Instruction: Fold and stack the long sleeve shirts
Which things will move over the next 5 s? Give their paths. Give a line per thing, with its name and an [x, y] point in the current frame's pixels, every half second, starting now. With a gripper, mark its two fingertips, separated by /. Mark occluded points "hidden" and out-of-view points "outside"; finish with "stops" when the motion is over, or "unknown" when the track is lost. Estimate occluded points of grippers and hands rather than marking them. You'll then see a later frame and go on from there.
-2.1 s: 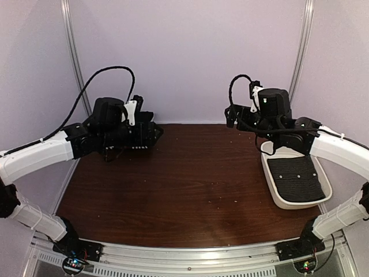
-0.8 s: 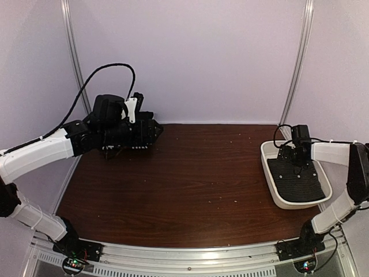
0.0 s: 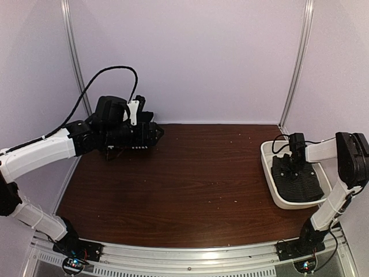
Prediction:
dark pinstriped long sleeve shirt: [296, 179] [290, 163] [263, 111] [202, 109] [183, 171] [183, 171] [183, 171] [184, 171] [184, 170] [176, 165] [163, 163]
left gripper: [164, 131]/[161, 135] [164, 129]/[161, 134] [165, 129]/[161, 133] [162, 129]/[159, 134] [160, 141]/[157, 146] [154, 165]/[152, 171] [157, 171]/[154, 178] [158, 178]/[155, 182] [158, 171]/[156, 174] [152, 141]/[150, 144] [171, 123]/[169, 126]
right gripper: [282, 166]/[285, 168] [289, 129]/[291, 133] [265, 74]/[266, 78] [226, 74]/[228, 79] [224, 145]/[229, 153] [216, 145]/[221, 154] [219, 143]/[225, 153] [220, 143]/[226, 153] [210, 168]/[216, 177] [191, 187]/[195, 191] [175, 173]/[176, 177]

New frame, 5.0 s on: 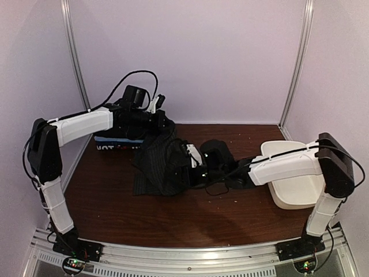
dark pinstriped long sleeve shirt: [163, 163] [178, 176] [191, 186] [191, 186] [191, 186] [191, 186] [191, 186] [191, 186] [190, 186] [187, 180] [185, 172]
left gripper: [171, 122]/[170, 125] [199, 174]/[196, 177] [214, 212]/[210, 215] [174, 189]/[170, 194] [145, 173]/[140, 180] [144, 181]/[139, 186] [141, 183]/[138, 187] [139, 184]/[136, 187] [136, 183]/[133, 186] [114, 163]/[112, 166] [96, 132]/[94, 135]
right gripper: [175, 173]/[176, 177] [208, 151]/[210, 161] [230, 135]/[233, 149] [204, 147]/[208, 158] [180, 156]/[185, 164] [158, 162]/[165, 169] [149, 175]/[155, 180] [156, 173]/[159, 176] [174, 154]/[177, 157] [210, 126]/[212, 129] [247, 108]/[249, 112]

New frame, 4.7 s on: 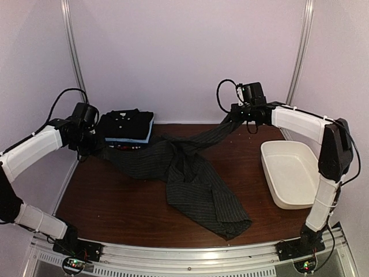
dark pinstriped long sleeve shirt: [186, 177] [185, 167] [196, 168] [197, 171] [198, 175] [199, 177] [198, 177] [198, 177] [199, 178] [199, 178] [197, 184]
left gripper: [102, 149]/[100, 152] [90, 116]/[88, 119] [75, 113]/[72, 115] [78, 118]/[75, 122] [82, 123]/[78, 128] [98, 146]/[93, 152] [114, 163]/[110, 169] [139, 157]/[133, 162] [165, 176]/[159, 181] [181, 198]/[178, 201] [167, 216]/[163, 218]
right gripper: [230, 114]/[232, 118] [262, 103]/[264, 106] [283, 102]/[286, 104] [278, 102]/[282, 105] [273, 102]/[278, 105] [247, 113]/[252, 121] [217, 150]/[222, 159] [218, 185]/[223, 192] [236, 181]/[240, 187] [245, 169]/[248, 180] [218, 188]/[223, 197]

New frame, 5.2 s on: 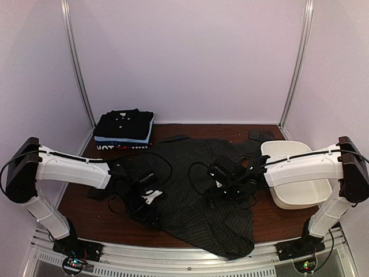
dark pinstriped long sleeve shirt: [195, 187] [194, 188] [193, 189] [190, 188] [187, 188] [186, 189] [185, 188] [185, 188] [185, 188] [185, 188] [188, 189]
left gripper: [160, 224]/[156, 227] [161, 193]/[155, 196] [161, 181]/[158, 184] [160, 176]/[158, 178] [160, 170]/[158, 172] [159, 167]/[157, 170] stops
right gripper: [205, 197]/[211, 205] [188, 209]/[194, 216] [175, 239]/[178, 242] [193, 231]/[197, 234] [212, 221]/[217, 225] [236, 212]/[240, 217] [227, 200]/[231, 208] [209, 209]/[214, 216] [208, 214]/[213, 219] [225, 214]/[228, 218] [254, 201]/[257, 207]

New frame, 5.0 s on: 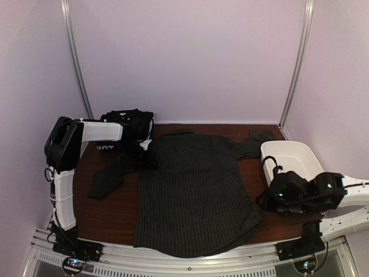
left gripper: [159, 167]/[156, 169] [157, 161]/[153, 164] [117, 158]/[111, 163] [97, 166]/[84, 177] [95, 170]/[83, 183] [96, 172]/[88, 185] [99, 172]/[94, 182] [99, 175]/[95, 180] [98, 171]/[93, 175] [128, 151]/[124, 154] [189, 175]/[186, 178]
right gripper: [256, 200]/[259, 207] [239, 197]/[243, 206] [245, 218]/[250, 225] [237, 200]/[242, 210] [224, 193]/[230, 205] [215, 192]/[222, 205] [215, 189]/[222, 203] [216, 190]/[223, 203] [216, 190]/[223, 204] [219, 185]/[227, 198] [225, 179]/[233, 192]

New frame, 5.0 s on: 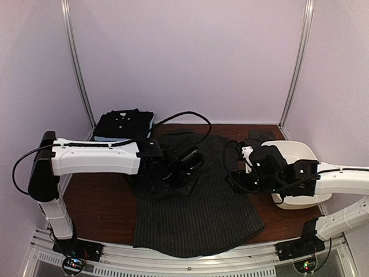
dark pinstriped long sleeve shirt: [195, 191] [195, 191] [195, 191] [195, 191] [195, 191] [195, 191] [195, 191] [195, 190] [194, 186] [195, 181] [197, 182]
left gripper: [195, 178]/[192, 181] [173, 182]/[170, 187] [158, 184]/[153, 190] [170, 188]/[164, 192] [180, 184]/[176, 188] [183, 182]/[181, 185] [182, 183]/[179, 186] [175, 173]/[172, 178] [150, 173]/[146, 180] [136, 202]/[131, 208] [138, 218]/[134, 225]
right gripper: [225, 179]/[234, 192] [214, 183]/[221, 195] [198, 182]/[206, 193] [197, 178]/[204, 190] [199, 180]/[207, 191] [194, 184]/[202, 194] [187, 190]/[194, 198] [180, 178]/[185, 184] [181, 137]/[183, 141] [200, 108]/[202, 112] [214, 107]/[216, 111]

